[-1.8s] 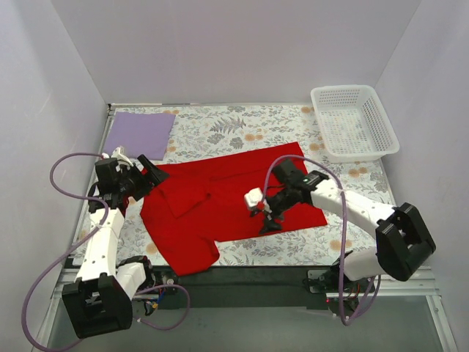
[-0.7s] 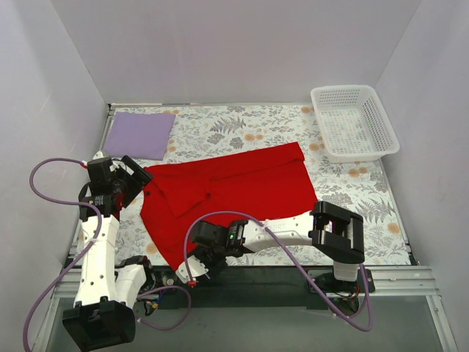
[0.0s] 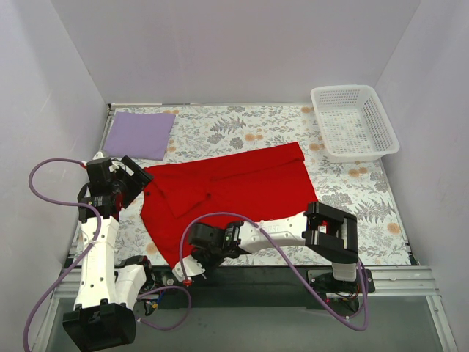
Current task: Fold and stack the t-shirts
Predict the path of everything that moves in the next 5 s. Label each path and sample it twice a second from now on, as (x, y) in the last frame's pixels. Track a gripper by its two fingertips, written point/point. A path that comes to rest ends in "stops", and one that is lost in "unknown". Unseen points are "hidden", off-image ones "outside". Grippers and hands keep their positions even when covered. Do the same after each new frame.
red t-shirt: (226, 202) (227, 200) (229, 197) (233, 195) stops
robot's left gripper: (137, 192)/(152, 175) (141, 191)/(156, 175) (154, 191)/(166, 178) (169, 199)/(178, 188) (178, 206)/(187, 196) (188, 214)/(200, 205) (184, 193)/(198, 189) (183, 196)/(195, 195) (189, 201)/(199, 203) (192, 202)/(197, 203) (195, 197)/(196, 197)
robot's right gripper: (204, 264)/(203, 263) (203, 248)/(203, 248) (207, 229)/(207, 229) (212, 220)/(212, 220) (218, 208)/(218, 204) (239, 190)/(239, 182) (280, 198)/(282, 188) (288, 204)/(290, 195) (287, 204)/(290, 195) (288, 204)/(291, 194) (294, 208)/(295, 198)

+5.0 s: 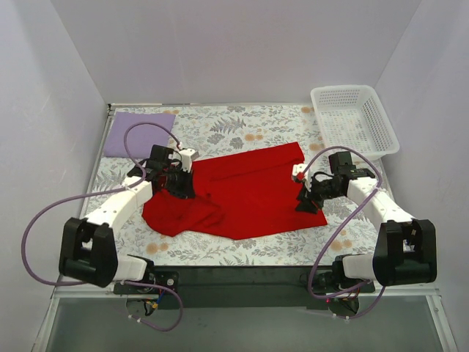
red t-shirt: (234, 194) (234, 193) (234, 193) (234, 193) (234, 193) (234, 193) (233, 192) (232, 190) (232, 187) stops
robot's left gripper: (194, 195)/(196, 196) (196, 193)/(197, 194) (197, 194)/(198, 195) (197, 194)/(198, 195) (197, 194)/(198, 195) (196, 195)/(197, 196) (193, 194)/(194, 195) (184, 187)/(185, 188) (167, 179)/(169, 180) (166, 171)/(168, 172) (164, 166)/(166, 167)
robot's right gripper: (295, 210)/(297, 199) (319, 231)/(317, 221) (321, 230)/(320, 224) (325, 226)/(323, 219) (323, 225)/(322, 220) (322, 221)/(322, 221) (313, 207)/(313, 207) (312, 194)/(312, 194) (313, 192)/(313, 192) (312, 180)/(312, 180) (310, 175)/(310, 175)

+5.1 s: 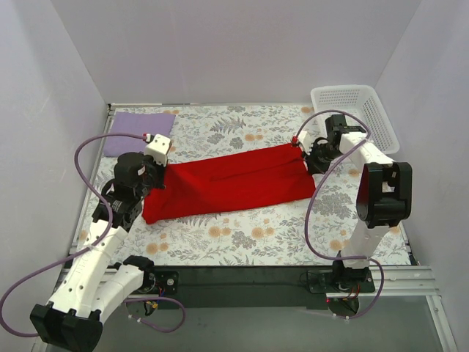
robot's left gripper: (164, 165)/(166, 165) (165, 164)/(167, 164) (169, 164)/(171, 165) (170, 161)/(172, 162) (170, 157)/(172, 158) (173, 154)/(175, 155) (172, 166)/(173, 167) (167, 177)/(168, 178) (163, 188)/(165, 189) stops
robot's right gripper: (309, 173)/(309, 173) (308, 172)/(308, 172) (299, 167)/(301, 163) (289, 188)/(290, 184) (288, 190)/(289, 185) (287, 191)/(288, 186) (255, 189)/(254, 182) (249, 189)/(248, 182) (226, 183)/(225, 176) (189, 187)/(193, 183) (190, 185)/(195, 181)

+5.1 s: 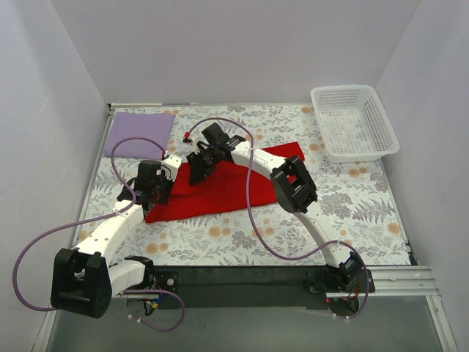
robot's left gripper: (165, 191)/(167, 192) (165, 191)/(167, 192) (166, 190)/(167, 191) (171, 180)/(172, 181) (174, 165)/(175, 166) (176, 164)/(177, 165) (171, 154)/(183, 160) (132, 157)/(153, 150) (149, 199)/(159, 191) (144, 203)/(152, 195) (147, 202)/(154, 197)
robot's right gripper: (190, 184)/(194, 180) (189, 184)/(191, 183) (192, 182)/(192, 182) (200, 171)/(200, 171) (205, 171)/(205, 171) (207, 172)/(207, 172) (209, 169)/(212, 166) (238, 171)/(240, 157) (248, 182)/(248, 168) (254, 176)/(255, 163) (257, 175)/(257, 163)

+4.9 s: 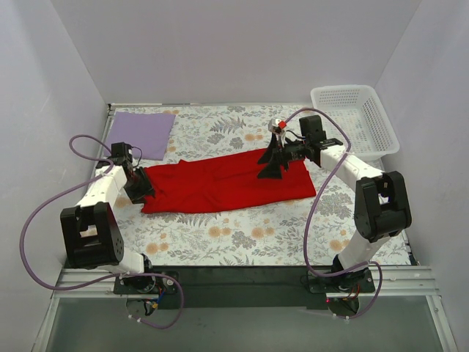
robot's left gripper: (146, 202)/(154, 197) (148, 202)/(155, 198) (152, 204)/(157, 201) (153, 203)/(155, 202) (153, 199)/(155, 198) (153, 199)/(155, 198) (150, 200)/(151, 199) (140, 194)/(143, 192) (140, 194)/(148, 190) (143, 201)/(150, 198) (147, 204)/(155, 201)
robot's right gripper: (256, 175)/(257, 162) (257, 175)/(258, 163) (261, 173)/(263, 161) (277, 169)/(283, 160) (305, 183)/(316, 176) (308, 188)/(313, 185) (314, 188)/(314, 188) stops

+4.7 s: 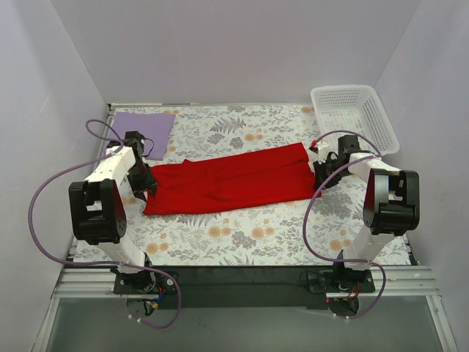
robot's left gripper: (146, 201)/(153, 198) (147, 204)/(155, 201) (149, 202)/(151, 202) (144, 198)/(154, 195) (146, 204)/(156, 186) (145, 217)/(146, 199) (153, 220)/(154, 206) (153, 214)/(153, 211) (146, 212)/(147, 210) (137, 207)/(147, 189) (159, 200)/(166, 191)

